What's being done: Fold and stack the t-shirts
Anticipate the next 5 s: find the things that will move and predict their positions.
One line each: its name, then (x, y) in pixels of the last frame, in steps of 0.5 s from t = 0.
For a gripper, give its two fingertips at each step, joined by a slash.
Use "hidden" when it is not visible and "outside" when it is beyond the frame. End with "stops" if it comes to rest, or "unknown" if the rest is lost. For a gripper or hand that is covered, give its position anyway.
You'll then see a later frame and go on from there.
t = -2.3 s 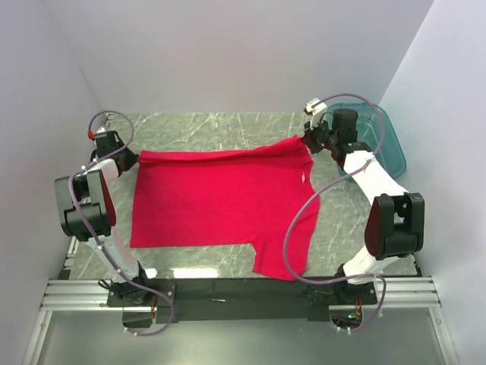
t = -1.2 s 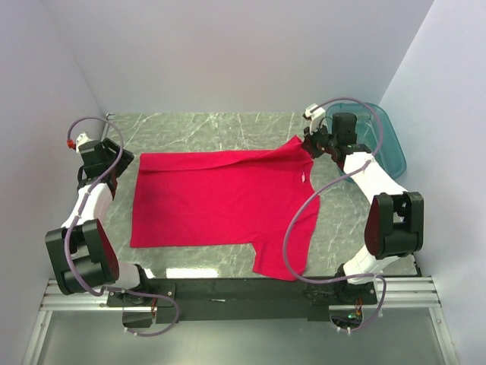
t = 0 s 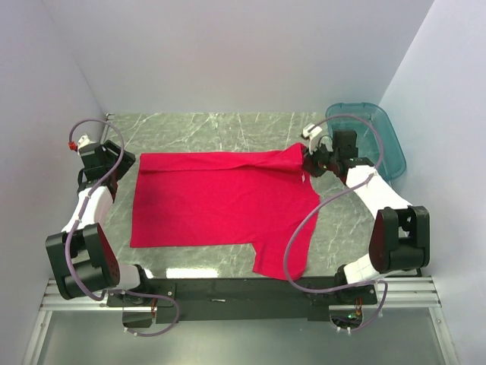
robot's left gripper: (122, 167)/(133, 155) (121, 161)/(132, 150) (129, 176)/(142, 166) (131, 177)/(144, 168) stops
robot's right gripper: (302, 167)/(304, 166) (293, 163)/(301, 155) (279, 177)/(287, 173) (278, 174)/(285, 171) (281, 175)/(281, 175) (273, 181)/(277, 179) (281, 173)/(287, 171) (281, 175)/(283, 174) (282, 178)/(282, 178) (268, 184)/(273, 182) (275, 163)/(281, 161)

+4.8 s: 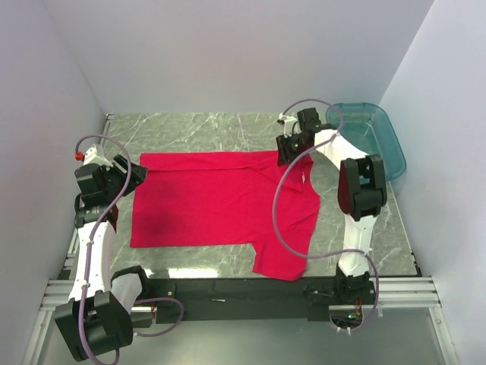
robot's right gripper: (277, 165)/(284, 163) (275, 165)/(280, 163) (276, 167)/(277, 166) (277, 169)/(277, 169) (249, 192)/(252, 190) (279, 162)/(285, 159) (294, 144)/(301, 145) (301, 153)/(302, 153) (307, 157)/(307, 157) (300, 150)/(305, 151) (298, 152)/(303, 153)

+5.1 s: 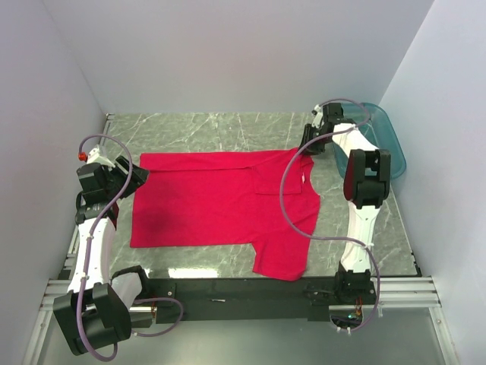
robot's left gripper: (135, 180)/(147, 171) (135, 180)/(147, 171) (135, 180)/(147, 171) (136, 192)/(147, 174) (150, 241)/(154, 224) (147, 254)/(152, 241) (141, 249)/(145, 238) (139, 243)/(144, 232) (130, 242)/(135, 230) (134, 237)/(134, 237) (136, 226)/(136, 226)
robot's right gripper: (298, 154)/(302, 155) (303, 162)/(303, 162) (302, 158)/(310, 159) (294, 185)/(298, 170) (283, 248)/(277, 229) (280, 240)/(277, 221) (285, 241)/(282, 222) (284, 261)/(276, 244) (280, 261)/(272, 245) (283, 265)/(275, 250) (292, 278)/(284, 269)

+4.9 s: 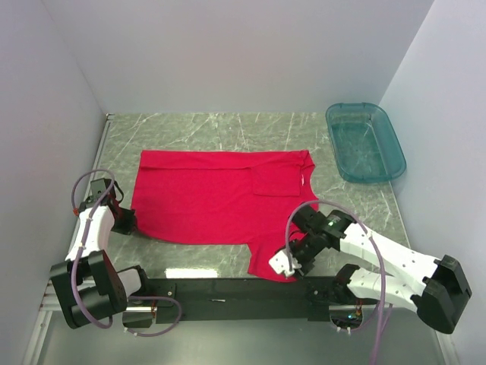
red t-shirt: (229, 204) (229, 204) (229, 204) (229, 202) (229, 202) (229, 202) (229, 202) (229, 200) (227, 198) (226, 194) (226, 191)
robot's right gripper: (290, 275)/(281, 263) (293, 281)/(288, 276) (294, 281)/(288, 275) (280, 259)/(279, 257) (277, 243)/(275, 233) (274, 249)/(272, 240) (272, 246)/(271, 244) (273, 236)/(273, 236) (280, 219)/(280, 219) (300, 194)/(300, 194) (299, 190)/(299, 190)

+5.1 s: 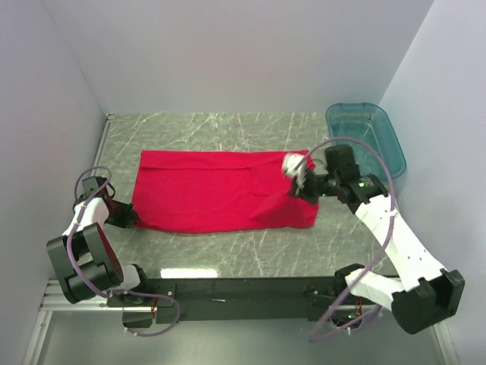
red t-shirt: (226, 191) (229, 198) (229, 196) (229, 196) (230, 197) stops
robot's right gripper: (287, 195)/(287, 195) (290, 248)/(290, 248) (293, 213)/(293, 213) (288, 214)/(288, 214) (298, 244)/(298, 244) (288, 258)/(288, 258) (301, 263)/(301, 263) (284, 253)/(282, 242) (279, 252)/(279, 242) (282, 259)/(283, 250) (281, 258)/(281, 254)

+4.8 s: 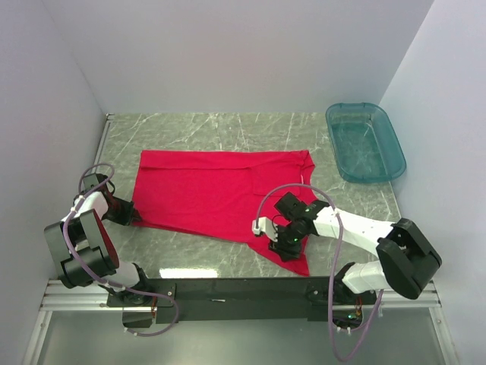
robot's right gripper: (283, 261)/(283, 254) (278, 258)/(278, 258) (277, 270)/(276, 266) (281, 256)/(280, 246) (271, 263)/(271, 263) (280, 281)/(272, 269) (298, 284)/(293, 279) (295, 284)/(293, 282) (289, 260)/(289, 260) (292, 236)/(292, 236) (289, 235)/(289, 235)

